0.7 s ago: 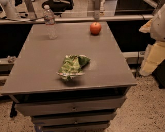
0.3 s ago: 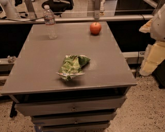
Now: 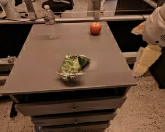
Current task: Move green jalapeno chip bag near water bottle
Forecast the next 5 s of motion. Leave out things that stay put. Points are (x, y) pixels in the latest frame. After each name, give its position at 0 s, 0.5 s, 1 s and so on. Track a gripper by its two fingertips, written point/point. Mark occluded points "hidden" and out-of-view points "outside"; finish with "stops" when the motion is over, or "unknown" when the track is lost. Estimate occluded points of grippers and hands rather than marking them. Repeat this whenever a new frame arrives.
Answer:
green jalapeno chip bag: (73, 67) (73, 67) (73, 67) (73, 67) (73, 67) (71, 64) (70, 61) (72, 56) (75, 46) (72, 44) (65, 39)
robot gripper with yellow fingers: (136, 75)/(132, 32) (115, 76)/(114, 36) (100, 76)/(101, 39) (88, 76)/(91, 41) (80, 78)/(85, 45) (76, 74)/(80, 51) (77, 67)/(79, 54) (80, 58)/(80, 52) (83, 45)/(82, 42) (80, 44)/(80, 40) (73, 38)/(72, 35)

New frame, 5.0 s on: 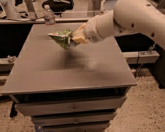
green jalapeno chip bag: (65, 39) (63, 34) (61, 30) (61, 29) (62, 30) (62, 33) (62, 35) stops
robot gripper with yellow fingers: (73, 38)/(72, 35) (69, 33)/(69, 30) (66, 28)/(66, 25) (67, 28)/(66, 24) (67, 29)/(66, 26) (66, 33)/(67, 25) (66, 42)/(72, 16) (69, 44)/(78, 14) (78, 46)/(89, 15) (92, 50)/(104, 18) (109, 55)/(122, 24)

